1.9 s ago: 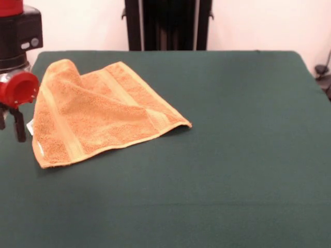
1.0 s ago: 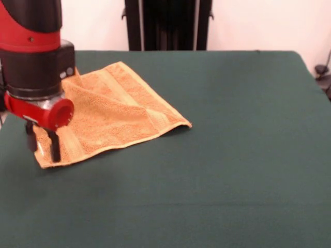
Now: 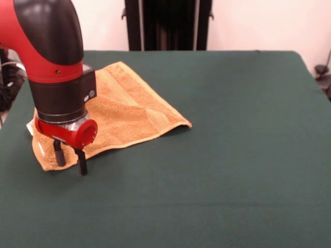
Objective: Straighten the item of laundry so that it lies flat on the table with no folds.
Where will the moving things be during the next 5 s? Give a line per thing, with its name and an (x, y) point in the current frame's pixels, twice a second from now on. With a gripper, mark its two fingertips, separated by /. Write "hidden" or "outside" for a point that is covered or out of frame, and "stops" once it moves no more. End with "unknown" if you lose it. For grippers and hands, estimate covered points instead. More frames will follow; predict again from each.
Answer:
orange towel: (98, 114) (99, 114) (99, 115) (99, 115) (97, 120) stops
gripper: (81, 172)/(66, 165) (77, 171)/(68, 166) (71, 169)/(71, 169) (70, 169)/(70, 169) (70, 188)/(61, 184) (70, 196)/(53, 189) (69, 199)/(52, 192) (58, 180)/(40, 173) (36, 141)/(16, 134) (33, 140)/(14, 133) (52, 152)/(34, 146)

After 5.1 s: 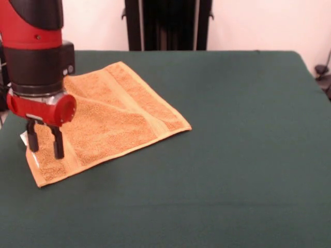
orange towel: (97, 121) (97, 121) (94, 123) (92, 126) (90, 129) (89, 131) (87, 136) (87, 142) (87, 145) stops
gripper: (59, 156)/(41, 151) (74, 169)/(57, 164) (72, 173)/(55, 167) (51, 178)/(51, 178) (50, 180)/(50, 180) (47, 184)/(47, 184) (48, 191)/(48, 191) (60, 199)/(60, 199) (75, 207)/(57, 201) (70, 209)/(47, 203) (66, 207)/(41, 201)

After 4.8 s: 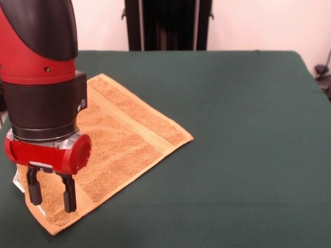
gripper: (68, 210)/(45, 203) (68, 202)/(42, 196) (85, 171)/(59, 165) (99, 141)/(76, 137) (102, 126)/(81, 122) (104, 128)/(84, 123) (122, 127)/(102, 122) (130, 124)/(112, 120) (133, 124)/(115, 119) (156, 126)/(138, 121) (167, 131)/(150, 126)

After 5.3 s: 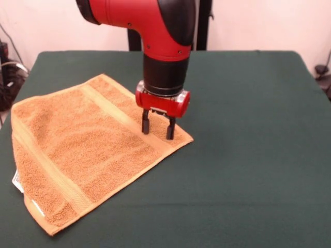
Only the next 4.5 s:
orange towel: (87, 146) (88, 146) (90, 147) (92, 147) (112, 146) (138, 147) (143, 148) stops
gripper: (166, 138)/(149, 133) (164, 139)/(151, 135) (158, 138)/(158, 138) (159, 138)/(158, 138) (179, 139)/(179, 139) (212, 142)/(212, 142) (213, 141)/(213, 141) (225, 138)/(209, 128) (216, 141)/(199, 130) (181, 129)/(164, 119)

